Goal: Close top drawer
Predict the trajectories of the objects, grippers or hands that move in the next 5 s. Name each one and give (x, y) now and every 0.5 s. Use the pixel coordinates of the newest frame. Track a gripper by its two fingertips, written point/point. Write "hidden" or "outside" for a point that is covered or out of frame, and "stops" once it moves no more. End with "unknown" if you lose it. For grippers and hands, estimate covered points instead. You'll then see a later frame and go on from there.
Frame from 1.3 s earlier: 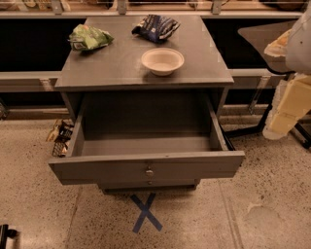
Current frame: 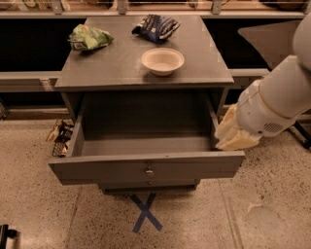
gray top drawer: (147, 136) (147, 136) (147, 136) (147, 136) (147, 136) (147, 134) (147, 129) (147, 124) (146, 117) (147, 114) (146, 110)
robot gripper: (216, 135)/(218, 146) (204, 158)/(205, 166) (191, 172)/(192, 179) (179, 178)/(180, 184) (176, 170)/(177, 176) (175, 163)/(176, 169) (173, 156)/(174, 161) (172, 149)/(173, 155) (173, 142)/(173, 147) (170, 136)/(170, 141) (168, 130)/(168, 135)

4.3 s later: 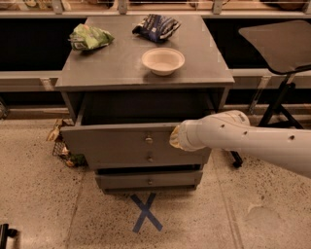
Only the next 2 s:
gray top drawer: (147, 116) (146, 112) (146, 109) stops
robot gripper: (171, 138)/(171, 143) (169, 132)/(169, 137) (169, 128)/(169, 133) (170, 126)/(170, 131) (174, 126)/(174, 131)

